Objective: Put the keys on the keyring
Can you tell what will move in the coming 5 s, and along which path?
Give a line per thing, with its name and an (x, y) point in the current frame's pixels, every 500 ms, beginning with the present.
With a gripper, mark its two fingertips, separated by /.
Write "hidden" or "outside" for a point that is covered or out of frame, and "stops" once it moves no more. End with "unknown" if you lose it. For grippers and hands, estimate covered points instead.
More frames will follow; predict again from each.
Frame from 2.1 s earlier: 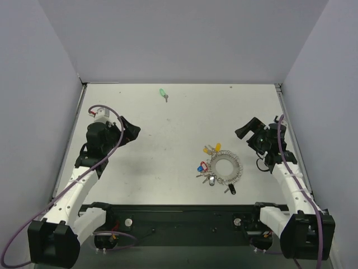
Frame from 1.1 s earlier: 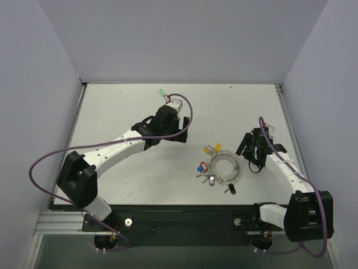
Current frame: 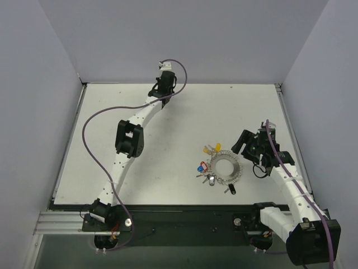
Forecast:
key with green tag: hidden (164, 95) (164, 95) (164, 95) (165, 95) (168, 98) (173, 111) (177, 129) (174, 142) (177, 149) (177, 149)
robot's left gripper: (165, 88)/(165, 88) (154, 86)/(162, 84) (156, 86)/(164, 84) (157, 89)/(165, 86) (160, 93)/(166, 90) (165, 94)/(165, 94) (173, 112)/(173, 112) (177, 126)/(177, 126) (165, 129)/(174, 129) (161, 133)/(170, 134) (159, 139)/(169, 139)
robot's right gripper: (233, 148)/(246, 155) (232, 150)/(246, 156) (232, 150)/(246, 156) (232, 150)/(246, 156) (232, 151)/(246, 157) (232, 150)/(246, 156) (232, 150)/(246, 156) (231, 153)/(245, 158) (232, 159)/(246, 164) (241, 158)/(249, 163) (238, 158)/(245, 161)

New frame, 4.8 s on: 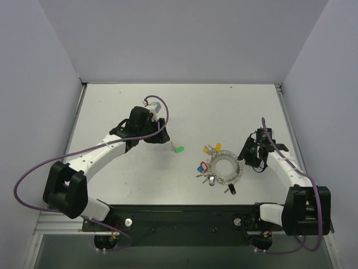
large metal keyring with keys: (223, 168) (223, 168) (223, 168) (223, 168) (223, 168) (223, 168) (219, 171) (213, 166) (200, 161) (187, 156) (184, 166)
robot's left gripper: (160, 138)/(169, 139) (163, 141)/(171, 142) (188, 154)/(196, 156) (213, 151)/(220, 154) (207, 154)/(214, 157) (208, 157)/(214, 159) (212, 157)/(212, 157) (207, 154)/(207, 154) (202, 144)/(202, 144) (180, 145)/(180, 145) (179, 151)/(179, 151)
robot's right gripper: (239, 159)/(246, 163) (238, 157)/(244, 161) (237, 157)/(243, 161) (237, 155)/(243, 159) (237, 155)/(243, 159) (237, 155)/(243, 159) (237, 156)/(243, 159) (235, 152)/(243, 157) (224, 135)/(239, 137) (206, 134)/(213, 127) (190, 147)/(193, 135)

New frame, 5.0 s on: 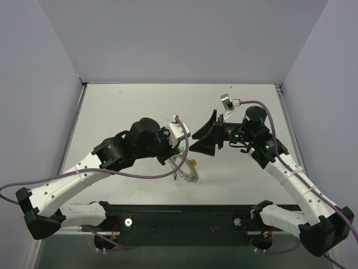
large metal keyring with keys: (184, 167) (182, 168) (179, 165) (186, 162) (176, 166) (172, 158) (182, 161) (174, 167) (178, 167) (184, 166) (188, 162)
robot's left gripper: (179, 151)/(179, 151) (180, 151)/(180, 151) (178, 150)/(178, 150) (178, 149)/(178, 149) (176, 147)/(176, 147) (173, 143)/(173, 143) (173, 146)/(173, 146) (176, 151)/(176, 151) (179, 151)/(179, 151) (181, 146)/(181, 146) (183, 145)/(183, 145)
robot's right gripper: (189, 147)/(192, 136) (182, 154)/(184, 146) (183, 154)/(184, 151) (184, 151)/(184, 150) (185, 152)/(186, 151) (186, 159)/(191, 149) (187, 154)/(192, 142) (183, 150)/(187, 140) (182, 152)/(184, 142) (182, 151)/(184, 144) (183, 149)/(184, 145)

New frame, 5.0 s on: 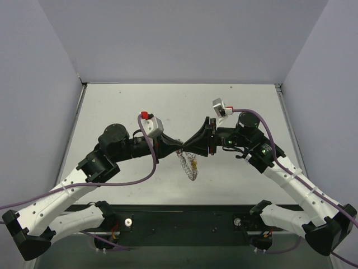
large metal keyring with keys: (188, 162) (183, 163) (185, 165) (186, 167) (188, 171) (188, 171) (188, 171) (188, 169) (179, 165) (167, 150) (148, 147)
robot's left gripper: (183, 145)/(183, 145) (181, 143)/(181, 143) (174, 134)/(179, 146) (180, 144)/(182, 156) (183, 147)/(184, 158) (186, 150)/(186, 155) (186, 153)/(186, 157) (187, 154)/(187, 154) (181, 153)/(181, 153) (164, 137)/(164, 137) (143, 135)/(143, 135)
robot's right gripper: (183, 149)/(183, 145) (183, 147)/(183, 145) (184, 151)/(184, 149) (186, 155)/(187, 153) (187, 157)/(187, 156) (187, 157)/(187, 155) (187, 157)/(187, 155) (187, 155)/(187, 153) (190, 146)/(202, 129) (188, 137)/(203, 127) (179, 136)/(195, 131)

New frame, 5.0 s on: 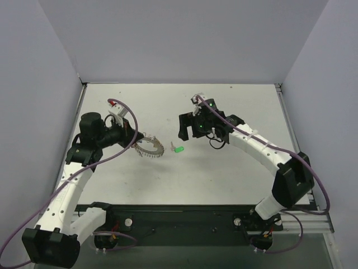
key with green tag: (177, 149) (177, 149) (177, 149) (177, 149) (177, 149) (182, 146) (188, 141) (187, 144) (184, 145) (182, 151) (181, 154)
large metal keyring with keys: (148, 147) (148, 150) (146, 148) (147, 149) (147, 147) (148, 149) (148, 150) (157, 152) (177, 158) (179, 162) (178, 164)
robot's left gripper: (143, 135)/(143, 135) (141, 136)/(141, 136) (141, 135)/(141, 135) (141, 135)/(141, 135) (141, 135)/(141, 135) (141, 135)/(141, 135) (141, 137)/(141, 137) (153, 139)/(153, 139) (171, 144)/(171, 144) (173, 147)/(173, 147) (175, 151)/(175, 151)
robot's right gripper: (179, 136)/(195, 131) (174, 145)/(183, 141) (172, 148)/(180, 145) (172, 151)/(177, 149) (173, 150)/(175, 150) (181, 142)/(182, 142) (192, 132)/(193, 131) (186, 138)/(187, 137) (185, 141)/(186, 140) (182, 146)/(182, 145) (179, 151)/(180, 149)

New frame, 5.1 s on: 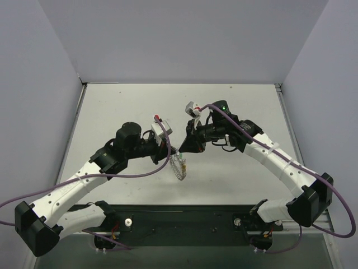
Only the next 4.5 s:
key with green tag: (180, 155) (182, 156) (180, 157) hidden hidden hidden hidden hidden (186, 163) (188, 163)
large metal keyring with keys: (178, 165) (179, 166) (176, 165) (176, 167) (177, 168) (179, 169) (183, 171) stops
robot's left gripper: (175, 151)/(175, 151) (175, 152)/(175, 152) (174, 151)/(174, 151) (172, 153)/(172, 153) (173, 152)/(173, 152) (178, 156)/(178, 156) (179, 157)/(179, 157) (179, 156)/(179, 156) (173, 140)/(177, 159) (176, 141)/(180, 158)
robot's right gripper: (179, 151)/(179, 149) (178, 153)/(178, 151) (178, 152)/(179, 151) (177, 154)/(177, 152) (182, 158)/(186, 143) (184, 163)/(184, 146) (182, 160)/(181, 151) (180, 157)/(180, 155) (183, 157)/(183, 155) (182, 156)/(183, 154)

